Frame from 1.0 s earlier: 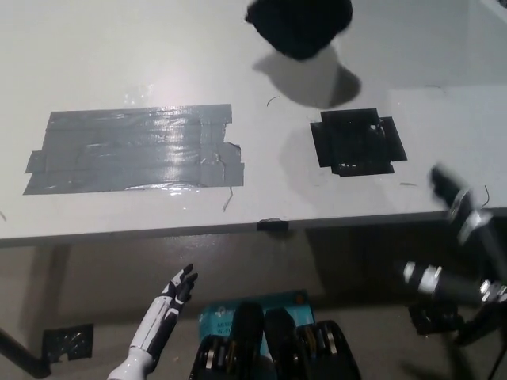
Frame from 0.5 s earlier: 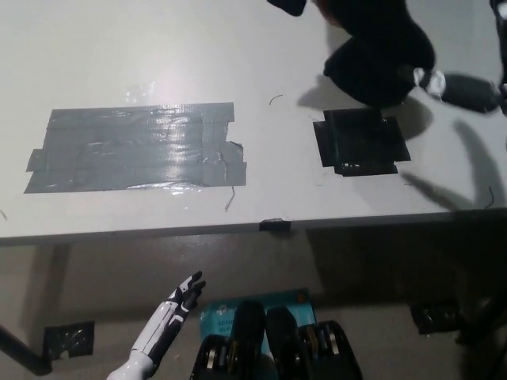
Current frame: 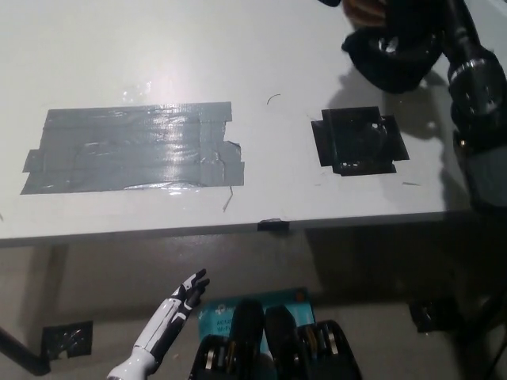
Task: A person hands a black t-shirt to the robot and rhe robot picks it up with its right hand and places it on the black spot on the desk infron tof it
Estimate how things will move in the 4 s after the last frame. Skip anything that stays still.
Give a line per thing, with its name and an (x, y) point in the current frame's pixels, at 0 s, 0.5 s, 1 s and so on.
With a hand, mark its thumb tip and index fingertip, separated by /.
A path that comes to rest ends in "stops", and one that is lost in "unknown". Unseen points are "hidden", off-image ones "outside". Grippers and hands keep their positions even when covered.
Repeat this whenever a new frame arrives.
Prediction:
black t-shirt: (388, 24) (392, 36) (364, 36) (351, 122) (355, 147) stops
right robot hand: (379, 45)/(420, 0) (399, 52)/(424, 0) (390, 40)/(403, 0) (383, 126)/(354, 56) (382, 173)/(356, 116) (383, 172)/(360, 101) (398, 135)/(385, 51) (408, 184)/(413, 86) (401, 268)/(410, 161)

